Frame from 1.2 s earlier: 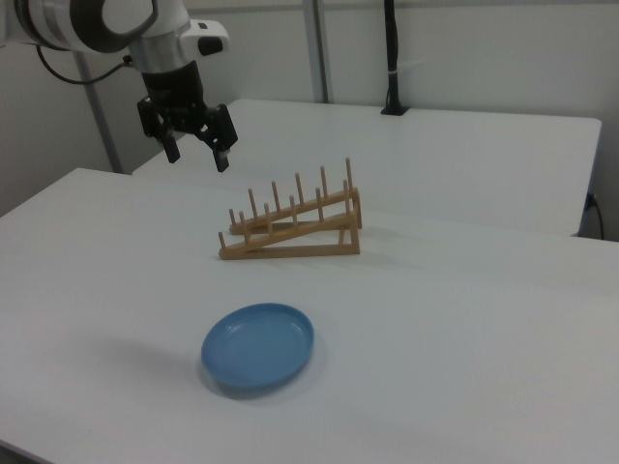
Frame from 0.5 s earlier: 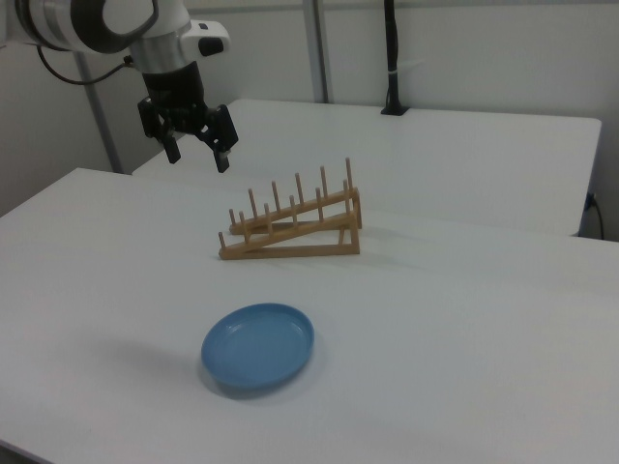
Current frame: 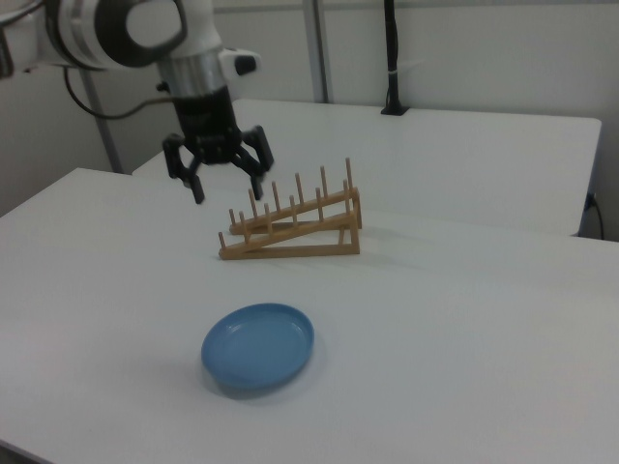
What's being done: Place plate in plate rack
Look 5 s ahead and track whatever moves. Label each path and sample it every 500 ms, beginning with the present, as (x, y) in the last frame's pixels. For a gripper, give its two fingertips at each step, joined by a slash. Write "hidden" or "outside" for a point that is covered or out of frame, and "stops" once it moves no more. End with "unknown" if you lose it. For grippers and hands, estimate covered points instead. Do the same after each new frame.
blue plate: (257, 346) (257, 346) (257, 346) (257, 346) (261, 316) (268, 264) (275, 211) (287, 170) (303, 136) (305, 138) (306, 144)
gripper: (258, 198)/(205, 201) (290, 260)/(242, 262) (313, 310)/(268, 308) (325, 346)/(284, 340) (316, 350)/(309, 349) (325, 313)/(322, 312) (318, 221)/(316, 220) (305, 154)/(303, 153) (304, 136)/(303, 135) (298, 149)/(297, 148) (305, 153)/(305, 153)

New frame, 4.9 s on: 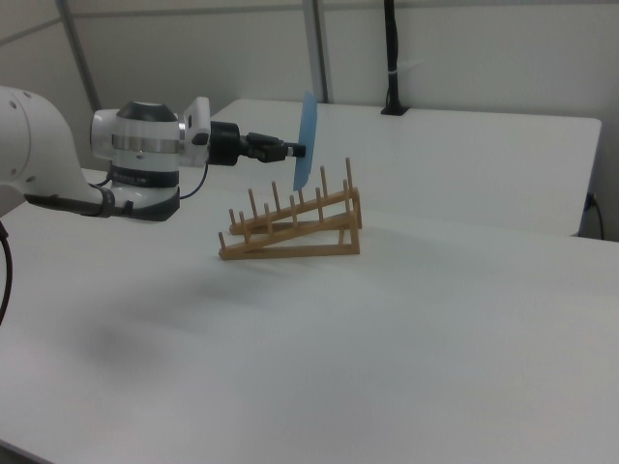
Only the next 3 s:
blue plate: (306, 141) (308, 158) (310, 175) stops
gripper: (305, 151)/(304, 150) (310, 168)/(309, 167) (313, 177)/(309, 175) (311, 158)/(300, 144) (269, 143)/(262, 120) (209, 162)/(198, 144) (214, 166)/(180, 157)

